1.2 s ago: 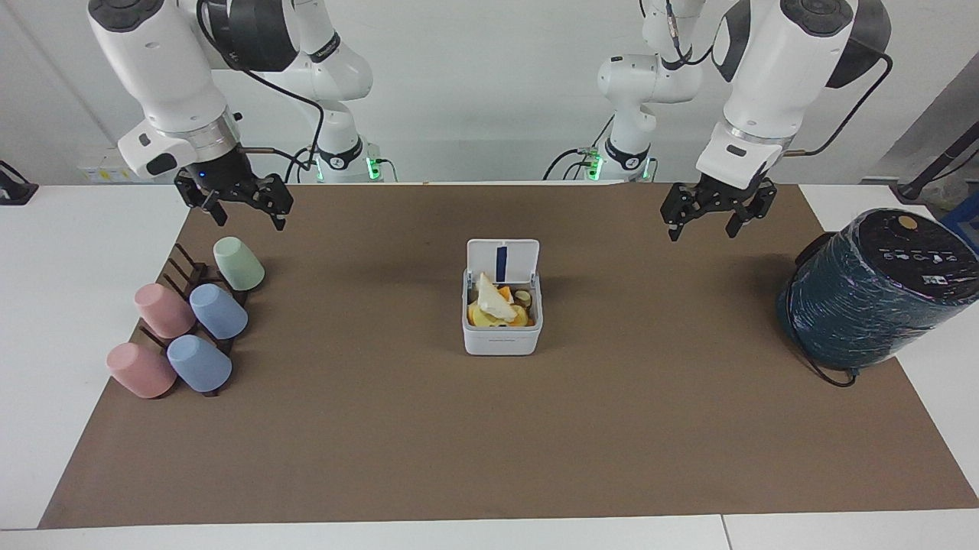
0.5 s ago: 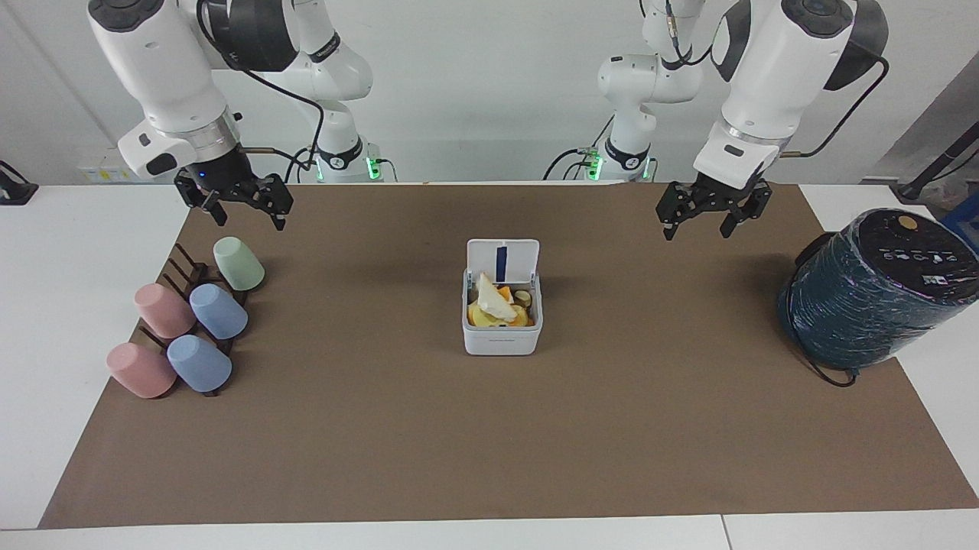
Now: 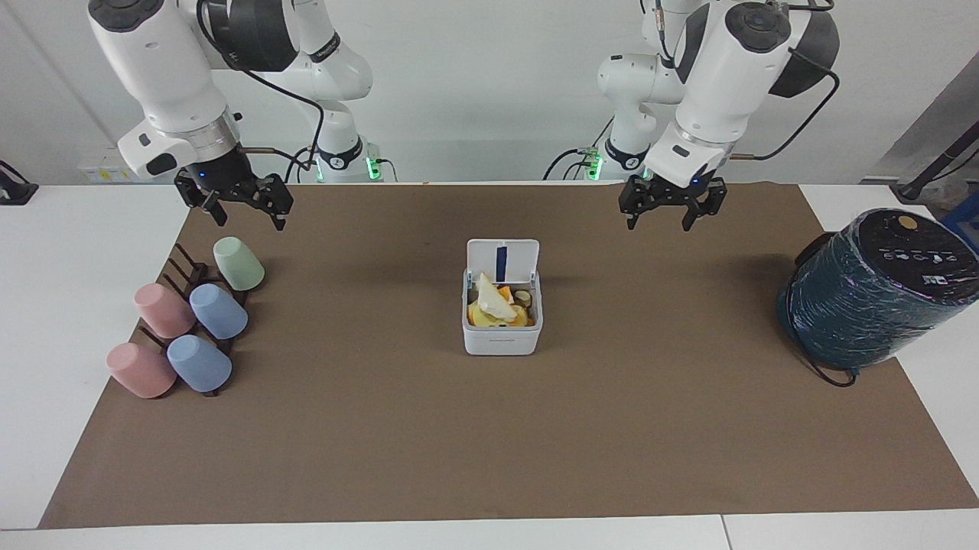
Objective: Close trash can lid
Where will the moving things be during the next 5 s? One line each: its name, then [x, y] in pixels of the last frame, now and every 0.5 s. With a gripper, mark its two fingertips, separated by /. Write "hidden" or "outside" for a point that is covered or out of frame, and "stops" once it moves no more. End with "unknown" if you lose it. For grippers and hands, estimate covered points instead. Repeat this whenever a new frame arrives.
white trash can lid: [502, 261] [502, 261] [502, 261] [502, 263] [502, 273] [502, 286] [502, 296] stops
robot's left gripper: [634, 226]/[685, 227] [550, 205]/[596, 207] [510, 219]/[531, 221] [503, 251]/[504, 251] [502, 269]/[502, 269] [496, 295]/[497, 295] [493, 312]/[494, 312] [500, 315]/[500, 315] [580, 304]/[592, 303] [689, 258]/[716, 257] [706, 244]/[759, 243]

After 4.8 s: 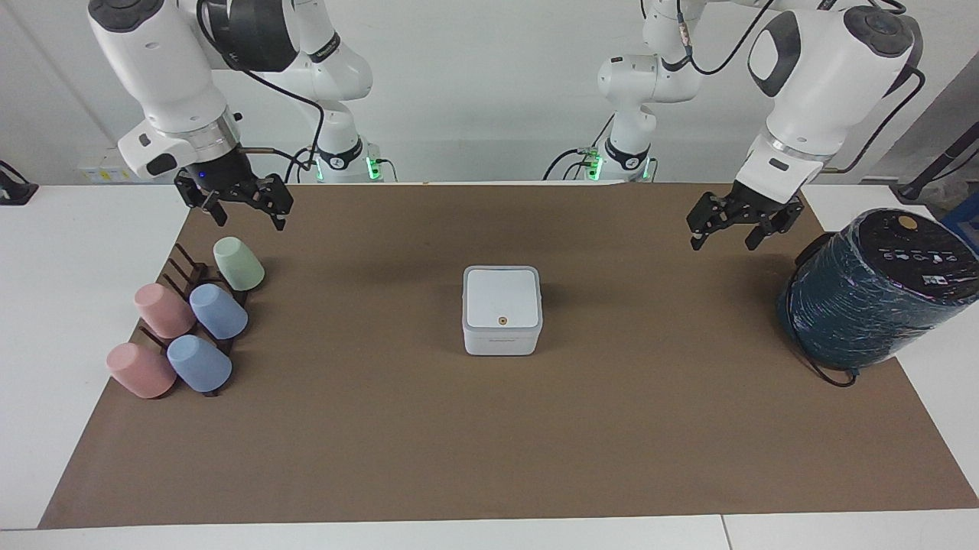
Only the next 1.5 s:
robot's left gripper: [700, 246]/[748, 246] [727, 242]/[779, 240] stops

